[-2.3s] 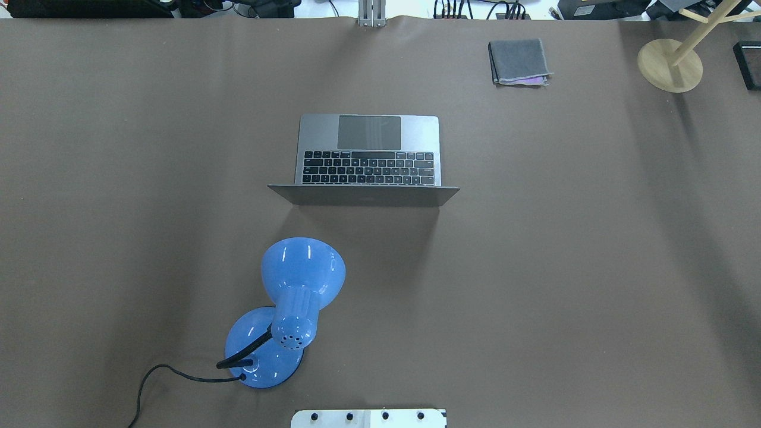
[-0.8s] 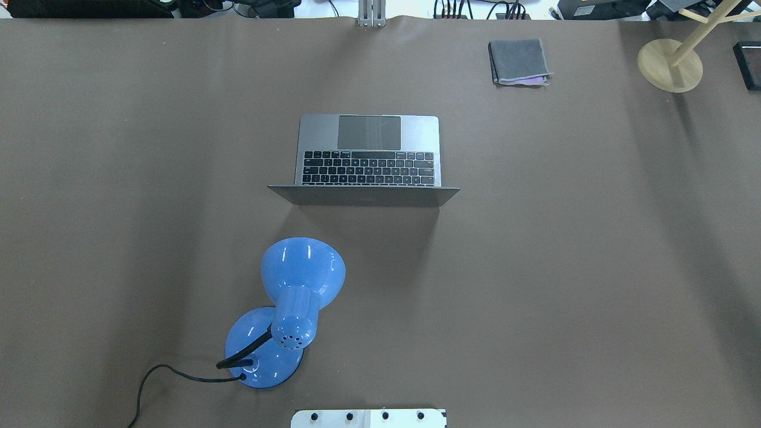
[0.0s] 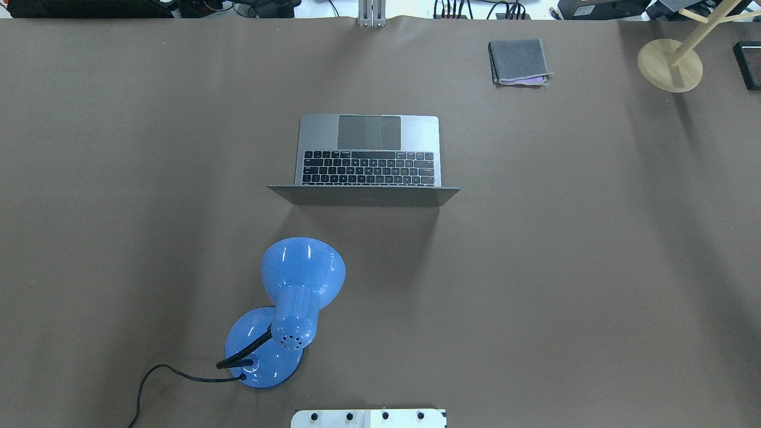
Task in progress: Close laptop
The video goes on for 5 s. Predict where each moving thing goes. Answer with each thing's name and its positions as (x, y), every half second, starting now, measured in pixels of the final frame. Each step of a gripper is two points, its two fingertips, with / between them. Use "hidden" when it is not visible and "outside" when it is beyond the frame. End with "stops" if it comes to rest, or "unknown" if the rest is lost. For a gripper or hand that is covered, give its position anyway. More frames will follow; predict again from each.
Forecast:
robot's left gripper: outside outside (55, 181)/(81, 171) (190, 210)/(190, 210) (255, 228)/(255, 228) (290, 220)/(290, 220) (300, 214)/(300, 214) (302, 208)/(302, 208) (311, 171)/(311, 171) (313, 136)/(313, 136) (318, 121)/(318, 121)
robot's right gripper: outside (728, 191)/outside (613, 219)/(648, 218) (540, 240)/(540, 240) (490, 252)/(490, 252) (452, 232)/(452, 232) (439, 209)/(439, 209) (438, 199)/(438, 199) (438, 176)/(438, 176) (439, 143)/(439, 143) (427, 116)/(427, 116)

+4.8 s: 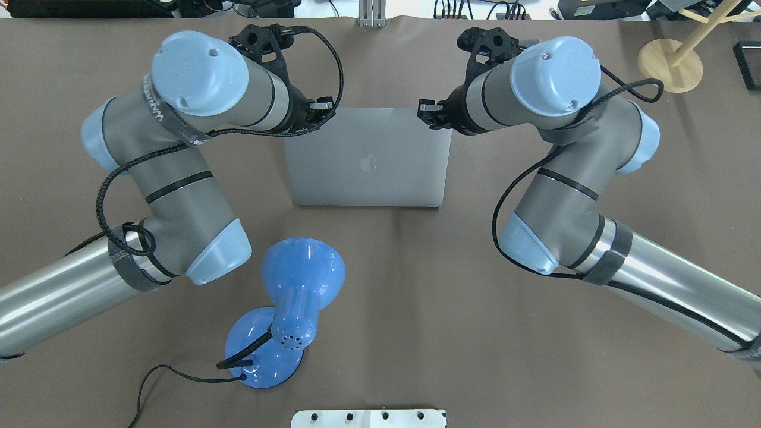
robot's left gripper: (316, 125)/(316, 125) (318, 118)/(318, 118) (316, 119)/(316, 119) (317, 116)/(317, 116) (268, 89)/(268, 89) (102, 95)/(102, 95) outside outside outside outside outside
robot's right gripper: (433, 124)/(433, 124) (420, 111)/(420, 111) (419, 119)/(419, 119) (418, 122)/(418, 122) (471, 84)/(471, 84) (656, 87)/(656, 87) outside outside outside outside outside

